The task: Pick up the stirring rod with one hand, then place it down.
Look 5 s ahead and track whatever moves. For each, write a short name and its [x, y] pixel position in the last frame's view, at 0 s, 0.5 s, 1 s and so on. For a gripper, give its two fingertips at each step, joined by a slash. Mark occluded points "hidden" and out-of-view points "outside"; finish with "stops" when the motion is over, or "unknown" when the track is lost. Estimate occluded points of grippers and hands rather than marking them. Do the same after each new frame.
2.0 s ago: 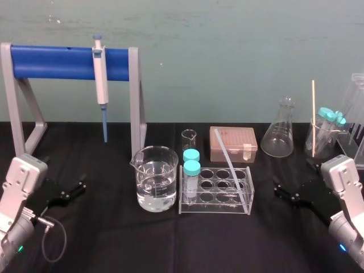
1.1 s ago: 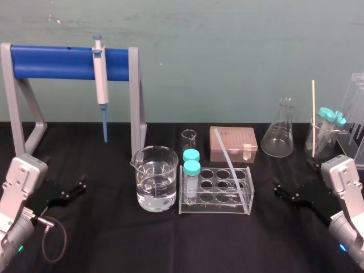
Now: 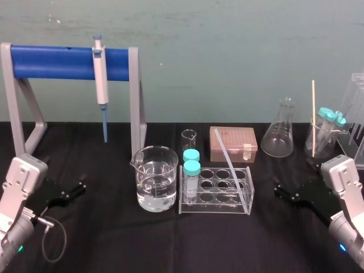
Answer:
robot's right gripper: [273, 176]/[304, 160] [273, 164]/[304, 146] [252, 153]/[279, 130] [229, 150]/[252, 127] [215, 143]/[236, 125] [208, 142]/[226, 130] [208, 150]/[226, 140] [208, 150]/[227, 141] [209, 149]/[225, 141] [214, 147]/[221, 143] [218, 146]/[220, 145]

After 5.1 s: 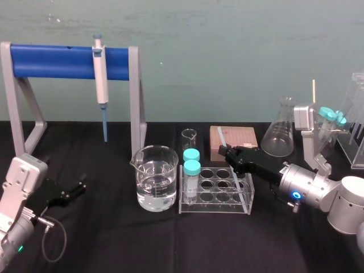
translucent white stirring rod: [233, 169] [236, 150] [247, 114] [266, 114] [270, 125] stops
robot's right gripper: [218, 146]/[220, 145] [223, 131]/[225, 130] [239, 88]/[241, 87] [259, 89]/[262, 87] [264, 101]/[266, 100] stops

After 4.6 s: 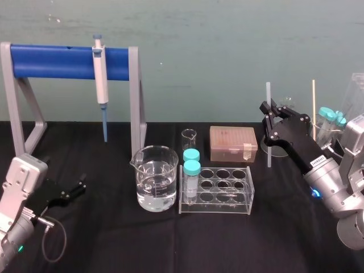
translucent white stirring rod: [268, 125] [268, 125] [268, 125] [268, 125] [262, 128] [246, 136] [235, 144] [233, 150] [232, 155] [232, 159] [233, 160]
robot's right gripper: [262, 101]/[265, 100] [262, 101]/[265, 100] [262, 101]/[265, 100] [262, 101]/[265, 100] [258, 104]/[261, 103] [237, 113]/[239, 111] [225, 122]/[227, 120] [224, 127]/[226, 125] [223, 132]/[225, 131] [222, 136]/[224, 135] [223, 137]/[225, 136]

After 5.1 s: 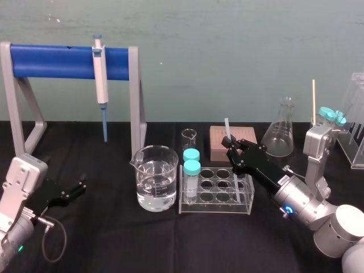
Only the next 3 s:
translucent white stirring rod: [233, 160] [231, 169] stops
robot's right gripper: [223, 137]/[225, 136] [217, 138]/[227, 132] [212, 141]/[232, 129] [214, 137]/[237, 123] [269, 109]/[298, 103] [282, 148]/[311, 147] [282, 146]/[311, 146]

